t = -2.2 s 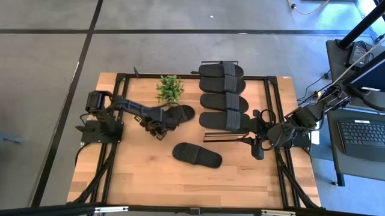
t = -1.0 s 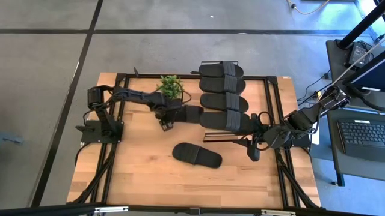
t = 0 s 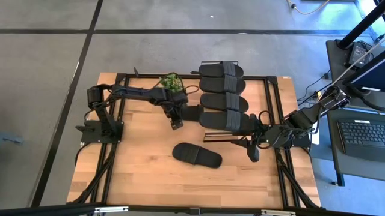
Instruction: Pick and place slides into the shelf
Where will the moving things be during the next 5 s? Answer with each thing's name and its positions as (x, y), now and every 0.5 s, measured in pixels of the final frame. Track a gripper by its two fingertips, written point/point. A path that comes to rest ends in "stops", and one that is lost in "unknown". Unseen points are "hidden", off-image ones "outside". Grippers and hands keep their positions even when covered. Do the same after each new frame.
black slide sandal: (198, 113) (198, 113) (198, 113) (198, 113) (198, 113) (198, 113) (198, 113) (198, 113) (200, 113) (205, 114) (211, 114)
robot's left gripper: (178, 120)/(180, 124) (191, 111)/(191, 115) (162, 78)/(164, 83) (153, 86)/(156, 90) (162, 103)/(164, 105) (161, 109)/(164, 111) (163, 110)/(166, 112) (167, 112)/(170, 114) (173, 113)/(176, 115) (183, 114)/(187, 116) (193, 113)/(196, 115)

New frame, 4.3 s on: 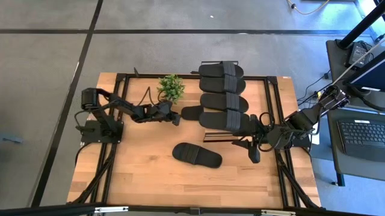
black slide sandal: (203, 113) (209, 114) (214, 114) (219, 115) stops
robot's left gripper: (178, 114)/(182, 116) (190, 113)/(194, 115) (194, 115)/(197, 117) (197, 115)/(200, 117) (199, 126)/(202, 129) (198, 122)/(200, 125) (199, 118)/(202, 121) (199, 120)/(202, 123) (198, 122)/(201, 125) (197, 118)/(200, 121) (196, 115)/(200, 118)

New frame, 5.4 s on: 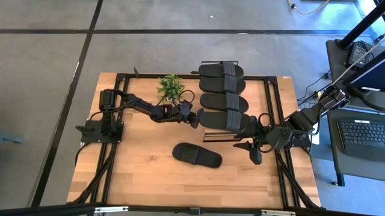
black slide sandal: (197, 155) (197, 155) (197, 155) (197, 155) (197, 155) (197, 155) (197, 155) (194, 155) (190, 154) stops
robot's left gripper: (196, 114)/(200, 117) (197, 115)/(200, 117) (184, 114)/(188, 117) (184, 135)/(185, 140) (193, 165)/(194, 173) (214, 158)/(217, 165) (210, 161)/(214, 167) (189, 163)/(193, 168) (170, 151)/(174, 156) (179, 158)/(183, 164) (192, 165)/(196, 171)

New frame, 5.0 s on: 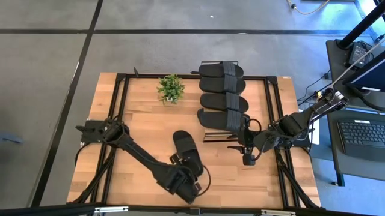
black slide sandal: (188, 154) (188, 154) (188, 154) (188, 154) (188, 153) (186, 150) (184, 146) (182, 145) (181, 145) (181, 143) (171, 139)
robot's left gripper: (192, 165)/(196, 171) (196, 159)/(199, 167) (196, 156)/(199, 164) (187, 145)/(191, 152) (183, 148)/(186, 155) (179, 140)/(181, 147) (180, 135)/(182, 141) (175, 136)/(175, 136) (175, 137)/(175, 137) (176, 134)/(176, 134) (170, 127)/(170, 127)
robot's right gripper: (228, 147)/(227, 139) (228, 147)/(228, 139) (228, 147)/(228, 139) (227, 144)/(227, 136) (224, 139)/(225, 131) (223, 136)/(224, 129) stops

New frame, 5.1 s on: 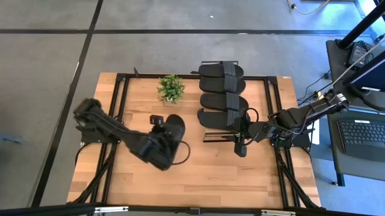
black slide sandal: (168, 139) (161, 148) (170, 140) (172, 136) (175, 134) (177, 133) stops
robot's left gripper: (167, 128)/(167, 128) (167, 136)/(167, 136) (178, 131)/(178, 131) (181, 128)/(181, 128) (186, 128)/(186, 128) (187, 126)/(186, 127) (188, 122)/(183, 125) (175, 117)/(172, 123) (155, 137)/(157, 143) (141, 138)/(144, 144) (146, 137)/(149, 144)

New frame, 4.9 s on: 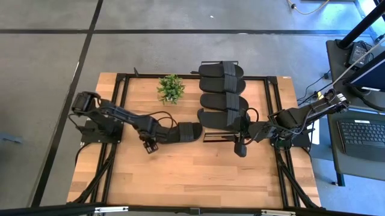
black slide sandal: (179, 133) (183, 132) (186, 131) (187, 131) (191, 131) (195, 130) (203, 129) (209, 129) (213, 128) stops
robot's left gripper: (146, 137)/(149, 143) (155, 134)/(158, 140) (159, 133)/(162, 139) (162, 133)/(164, 139) (164, 133)/(166, 139) (170, 130)/(173, 136) (179, 127)/(181, 133) (186, 125)/(189, 131) (192, 124)/(194, 130) (189, 122)/(191, 129) (193, 122)/(195, 129)

